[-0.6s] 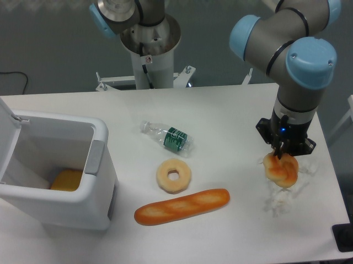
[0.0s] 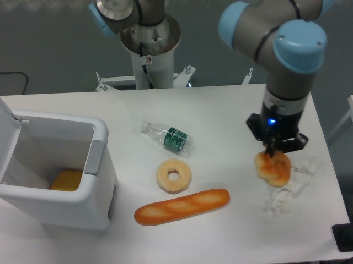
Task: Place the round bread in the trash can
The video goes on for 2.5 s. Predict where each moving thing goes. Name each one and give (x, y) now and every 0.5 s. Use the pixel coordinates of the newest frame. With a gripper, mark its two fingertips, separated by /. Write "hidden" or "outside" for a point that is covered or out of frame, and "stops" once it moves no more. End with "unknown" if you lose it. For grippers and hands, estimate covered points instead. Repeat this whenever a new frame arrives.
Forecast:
round knotted bread roll: (273, 168) (220, 172) (131, 163) (60, 160) (57, 176) (81, 184)
gripper: (279, 155)/(279, 155) (219, 157)/(219, 157) (130, 151)/(130, 151) (58, 138)/(58, 138) (36, 140)/(17, 118) (90, 152)/(64, 128)

